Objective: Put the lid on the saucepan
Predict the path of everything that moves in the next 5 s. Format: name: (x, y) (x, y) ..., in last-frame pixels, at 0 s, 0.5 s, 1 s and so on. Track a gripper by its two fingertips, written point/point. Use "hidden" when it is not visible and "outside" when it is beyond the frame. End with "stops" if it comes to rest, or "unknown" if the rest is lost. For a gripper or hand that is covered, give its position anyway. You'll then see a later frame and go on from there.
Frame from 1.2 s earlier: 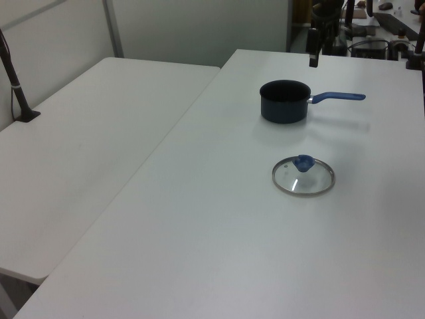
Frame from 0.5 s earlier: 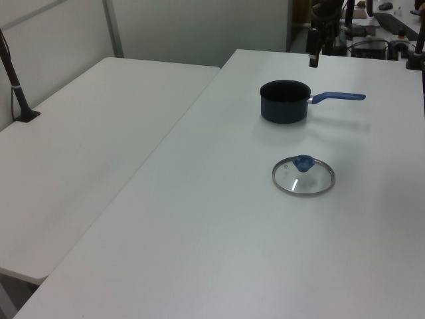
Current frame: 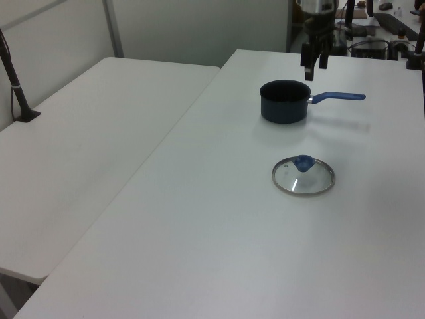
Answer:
glass lid with blue knob: (303, 175) (303, 175) (303, 175) (303, 175) (303, 175) (304, 174) (306, 163) (313, 130) (310, 103) (303, 88) (298, 81)
gripper: (322, 71)/(309, 82) (311, 109)/(300, 122) (315, 129)/(299, 143) (315, 144)/(298, 159) (312, 157)/(294, 173) (311, 159)/(296, 173) (309, 159)/(297, 170) (319, 116)/(306, 127) (317, 90)/(304, 100) (310, 77)/(296, 85) (305, 70)/(290, 78)

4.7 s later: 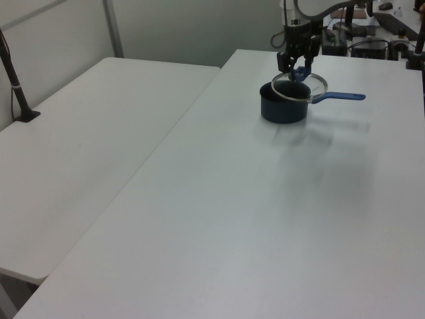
glass lid with blue knob: (299, 85) (297, 79) (294, 76) (292, 83) (290, 86) (287, 87) stops
gripper: (307, 73)/(292, 81) (306, 67)/(290, 75) (302, 65)/(287, 72) (299, 77)/(284, 84) (297, 77)/(282, 84) (295, 77)/(281, 84) (293, 78)/(279, 85) (293, 79)/(279, 86) (297, 75)/(275, 85) (297, 54)/(276, 64) (303, 59)/(284, 71)

